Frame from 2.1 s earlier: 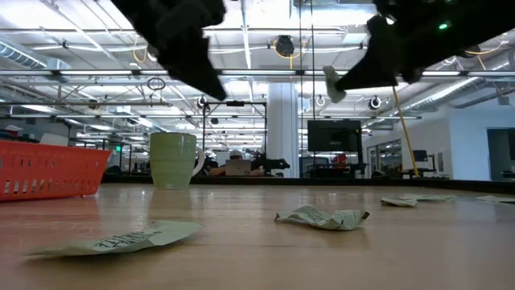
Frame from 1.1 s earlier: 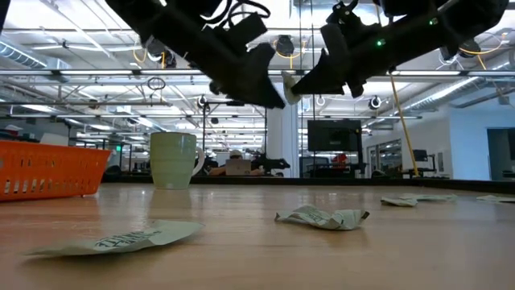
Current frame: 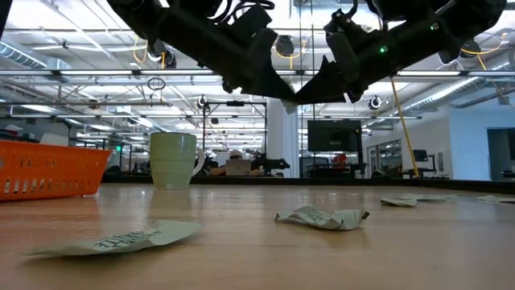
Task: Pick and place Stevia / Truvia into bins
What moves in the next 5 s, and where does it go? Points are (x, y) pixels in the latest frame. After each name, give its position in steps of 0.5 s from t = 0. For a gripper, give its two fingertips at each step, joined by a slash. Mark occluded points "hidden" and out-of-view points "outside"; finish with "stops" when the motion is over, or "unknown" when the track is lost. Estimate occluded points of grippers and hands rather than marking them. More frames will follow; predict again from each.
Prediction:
small pale green sweetener packet: (289, 97) (206, 99) hidden hidden hidden hidden hidden hidden hidden hidden hidden
crumpled green sweetener packet: (322, 218) (322, 218) (322, 218) (322, 218) (322, 218) (322, 218) (322, 218) (313, 212) (299, 202) (285, 192) hidden
robot's left gripper: (289, 93)/(290, 93) (240, 80)/(240, 80) (62, 120)/(62, 120) (61, 136)/(62, 140) (113, 123)/(114, 125) (187, 99)/(185, 92) (236, 112)/(226, 102) (311, 148)/(302, 144) (302, 204)/(296, 205) (297, 205)/(297, 205) (163, 108)/(163, 108)
robot's right gripper: (296, 98)/(298, 100) (300, 107)/(302, 109) (306, 117)/(308, 119) (306, 117)/(308, 119) (310, 116)/(310, 121) (325, 136)/(324, 139) stops

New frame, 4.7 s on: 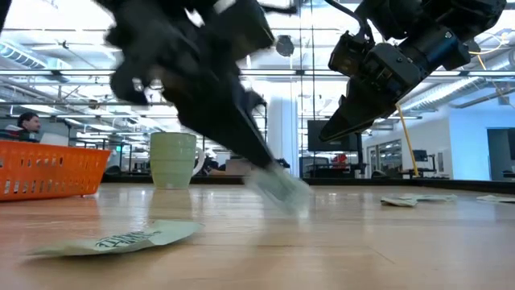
flat green printed sweetener packet: (119, 240) (119, 240) (119, 240) (119, 240) (119, 240) (119, 240) (119, 240) (119, 233) (106, 185) (86, 130) hidden
robot's left gripper: (269, 165)/(269, 165) (100, 104)/(100, 104) (41, 114)/(40, 114) (50, 118)/(45, 119) (144, 74)/(136, 62) (193, 157)/(176, 147) (189, 196)/(170, 187) (161, 237)/(139, 232) (141, 207)/(141, 207) (87, 100)/(87, 100) (31, 130)/(29, 131)

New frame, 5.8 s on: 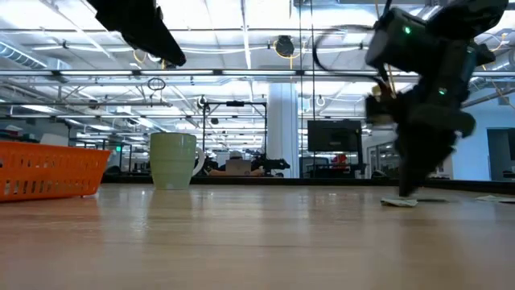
green printed sweetener packet: (429, 198) (439, 199) (449, 200) (451, 200) (449, 199) (367, 147) (302, 104) (293, 94) (295, 85) (295, 83) (294, 80)
robot's left gripper: (183, 63)/(182, 60) (184, 77)/(184, 75) (190, 83)/(190, 81) (190, 83)/(190, 82) (190, 83)/(190, 82) (192, 83)/(190, 81) (256, 91)/(253, 95) (272, 81)/(270, 84) (279, 76)/(277, 80) (281, 71)/(277, 74) (281, 73)/(279, 75)
robot's right gripper: (389, 183)/(388, 184) (434, 195)/(435, 194) (417, 168)/(416, 170) (445, 178)/(444, 178) (455, 203)/(451, 200) (398, 186)/(397, 186) (297, 93)/(297, 94) (294, 93)/(294, 94) (293, 83)/(293, 84) (292, 79)/(292, 80) (291, 76)/(291, 77)

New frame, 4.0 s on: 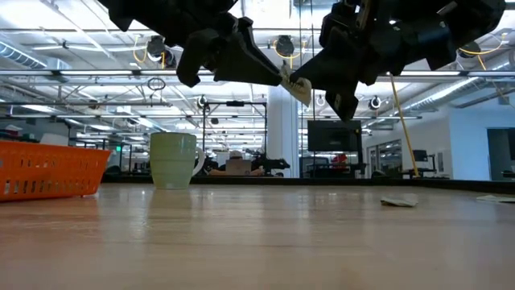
green printed sweetener packet: (295, 85) (295, 83) (294, 80) (283, 84) (270, 89) (158, 114) (48, 137) hidden hidden hidden hidden
robot's left gripper: (279, 76)/(277, 80) (281, 71)/(277, 74) (281, 73)/(279, 75) (281, 73)/(280, 74) (274, 82)/(274, 83) (107, 126)/(107, 127) (43, 126)/(43, 126) (65, 128)/(64, 129) (71, 130)/(68, 132) (144, 113)/(142, 117) (193, 94)/(192, 94)
robot's right gripper: (293, 83)/(293, 84) (292, 79)/(292, 80) (291, 76)/(291, 77) (291, 76)/(291, 77) (292, 70)/(290, 84) (298, 85)/(296, 97) (299, 87)/(297, 98) (299, 87)/(297, 98) (298, 86)/(297, 99) (304, 87)/(302, 100) (408, 174)/(407, 181)

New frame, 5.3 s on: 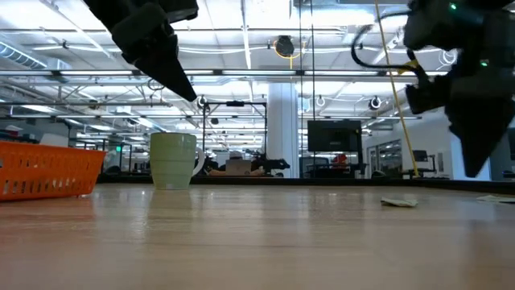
pale green sweetener packet: (498, 199) (498, 199) (498, 199) (391, 147) (339, 98) (329, 82) (323, 79) (317, 92) (286, 107) (134, 103) hidden
robot's left gripper: (194, 98)/(194, 98) (194, 100)/(195, 99) (193, 100)/(195, 99) (200, 99)/(200, 97) (279, 82)/(286, 76) (309, 81)/(317, 70) (327, 81)/(335, 70) (327, 86)/(328, 84) (305, 100)/(305, 100) (120, 116)/(120, 116) (46, 158)/(45, 158)
robot's right gripper: (463, 166)/(463, 168) (482, 173)/(482, 172) (498, 202)/(499, 200) (422, 179)/(422, 180) (327, 72)/(327, 74) (327, 77)/(328, 78) (323, 69)/(323, 70) (316, 75)/(316, 76) (317, 66)/(316, 73) (323, 86)/(322, 92) (323, 85)/(322, 91)

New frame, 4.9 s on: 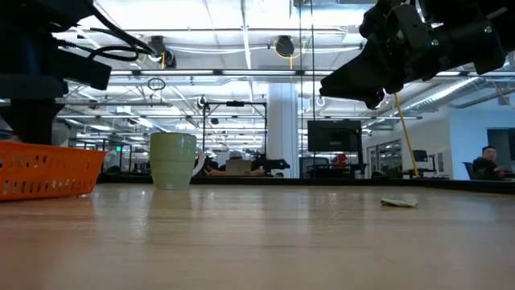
pale green sweetener packet: (399, 202) (399, 202) (399, 202) (399, 202) (399, 201) (403, 202) (402, 203) (395, 203) (389, 202) (373, 188) (360, 176)
robot's left gripper: (46, 157)/(46, 157) (61, 152)/(60, 157) (135, 111)/(139, 111) (165, 106)/(169, 104) (168, 108)/(173, 108) (183, 103)/(189, 100) (206, 90)/(211, 85) stops
robot's right gripper: (323, 85)/(322, 91) (327, 96)/(326, 102) (352, 155)/(349, 159) (380, 182)/(375, 184) (400, 199)/(394, 199) (387, 184)/(387, 184) (386, 170)/(382, 171) (400, 189)/(388, 188) (399, 205)/(387, 203) (386, 210)/(382, 208) (350, 160)/(350, 160)

